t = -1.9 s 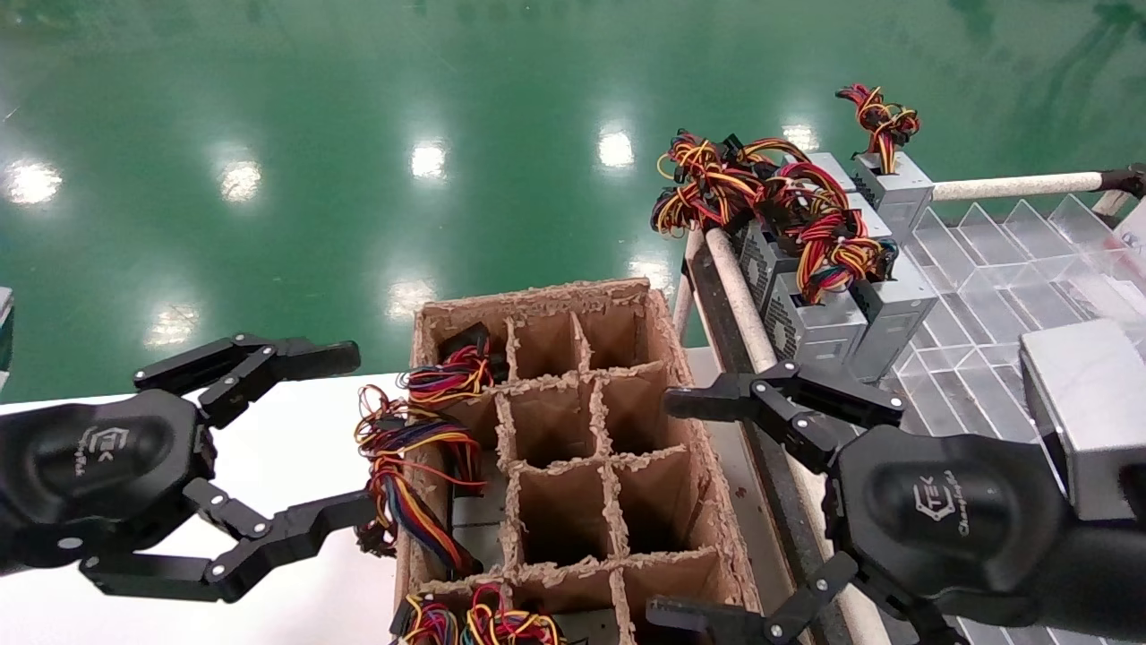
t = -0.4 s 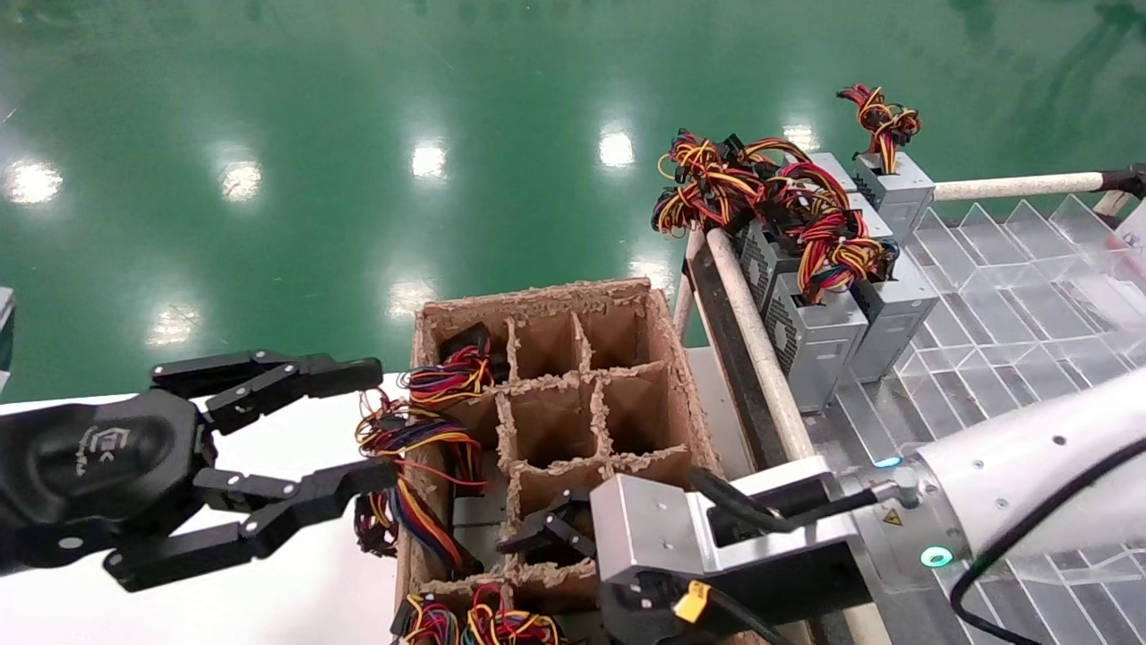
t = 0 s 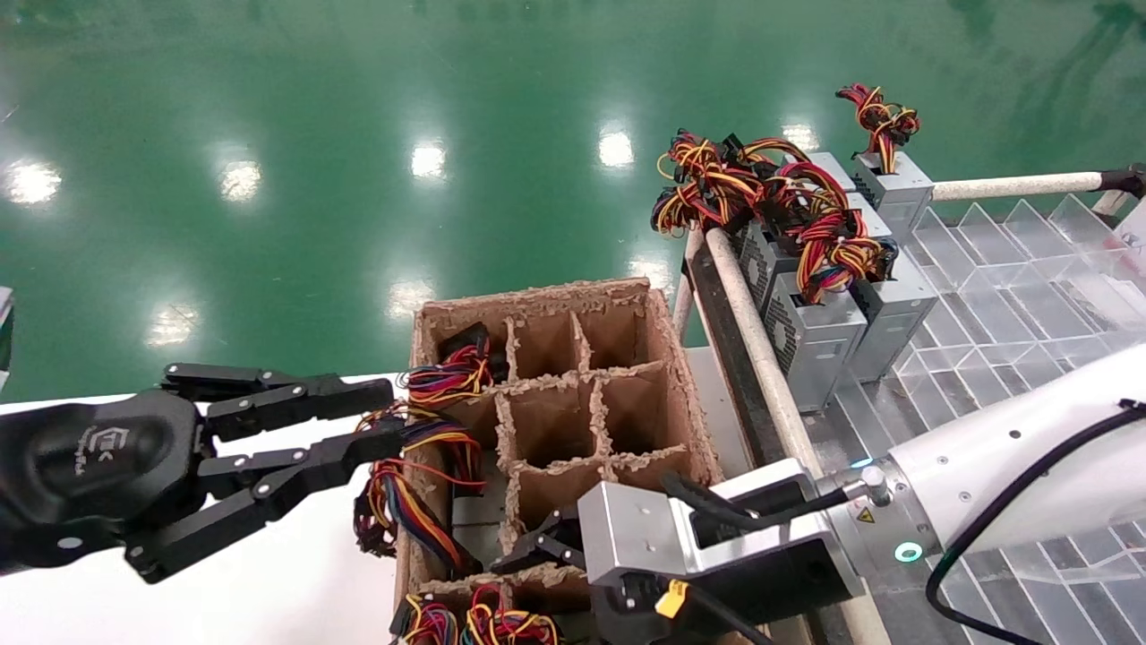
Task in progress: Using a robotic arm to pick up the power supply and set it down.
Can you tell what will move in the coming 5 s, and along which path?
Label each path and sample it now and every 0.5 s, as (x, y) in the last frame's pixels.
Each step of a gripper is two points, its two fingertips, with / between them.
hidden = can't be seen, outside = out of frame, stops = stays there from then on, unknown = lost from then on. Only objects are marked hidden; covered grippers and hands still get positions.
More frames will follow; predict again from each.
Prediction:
gray power supply with colorful cables: (559, 631) (559, 631) (559, 629) (569, 598) (620, 482) (754, 274) (952, 204) (1026, 156) (1032, 256) (961, 229) (946, 213)
robot's left gripper: (393, 445)/(386, 382) (396, 420)/(394, 403) stops
robot's right gripper: outside/(507, 615) outside/(514, 634) outside (519, 595)/(514, 563) (606, 385)/(596, 355) (765, 166)/(757, 135) outside outside (1085, 110)/(1083, 89) (977, 126)/(976, 109) (869, 155)/(869, 139)

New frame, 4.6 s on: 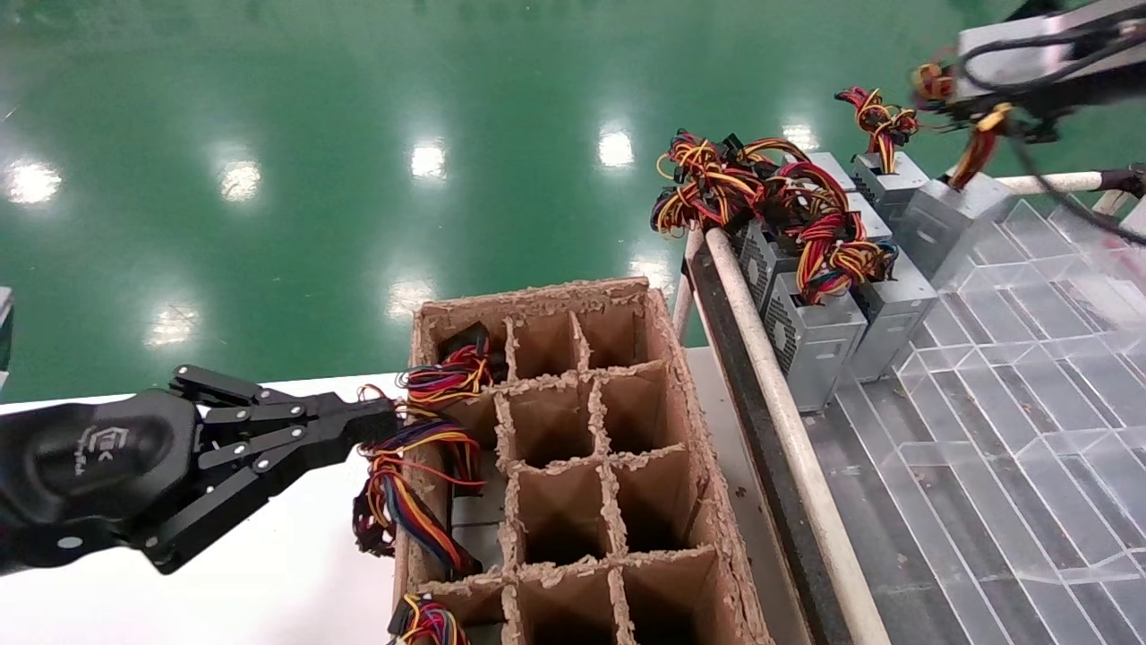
gray power supply with colorful cables: (947, 224) (945, 210) (944, 196) (942, 183) (949, 199) (945, 195) (955, 216) (977, 210) (981, 185) (959, 208) (946, 225)
robot's right gripper: (954, 127)/(954, 111) (860, 156)/(859, 140) (897, 124)/(898, 107) (958, 56)/(961, 38) (963, 73)/(964, 55) (963, 76)/(963, 58) (955, 135)/(948, 120) (1009, 109)/(997, 99) (1023, 90)/(1010, 83) (1011, 140)/(997, 133) (987, 148)/(973, 141)

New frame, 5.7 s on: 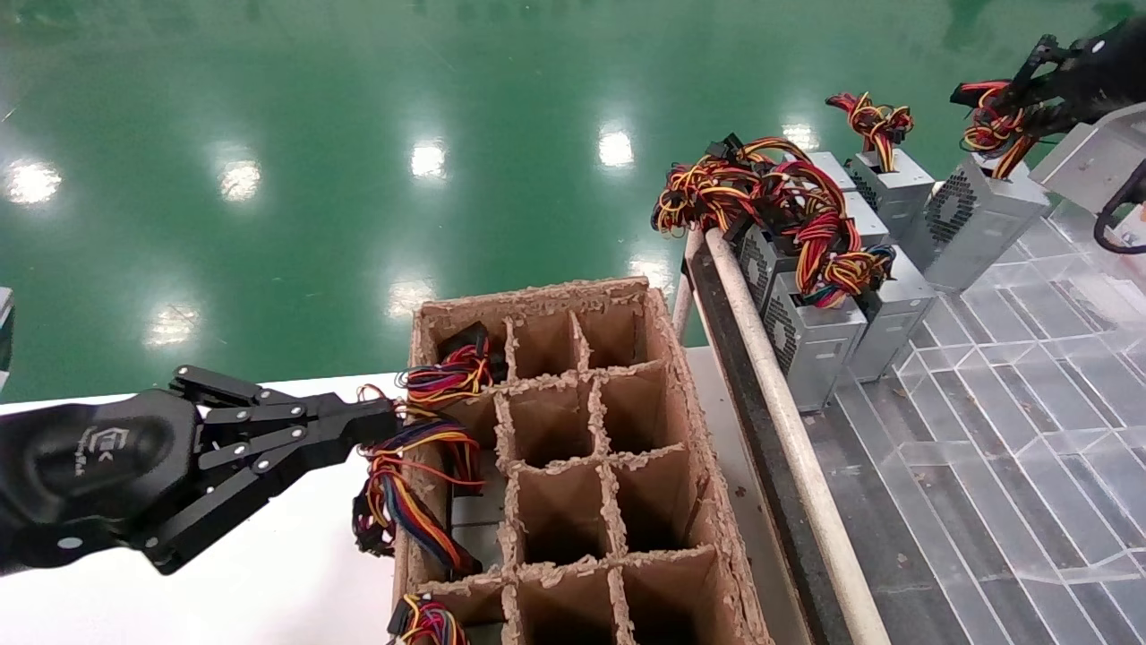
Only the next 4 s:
gray power supply with colorful cables: (974, 220) (951, 228) (940, 231) (919, 235) stops
robot's left gripper: (396, 415)/(395, 407) (396, 415)/(395, 407) (396, 415)/(395, 407) (396, 415)/(395, 407) (396, 415)/(395, 407) (396, 415)/(395, 407) (396, 415)/(395, 407) (396, 417)/(395, 405) (395, 438)/(389, 387)
robot's right gripper: (1012, 134)/(999, 127) (1002, 146)/(989, 139) (986, 158)/(974, 151) (938, 191)/(926, 185) (917, 192)/(903, 181) (897, 131)/(883, 88) (798, 178)/(798, 95) (712, 269)/(726, 171) (670, 366)/(691, 258)

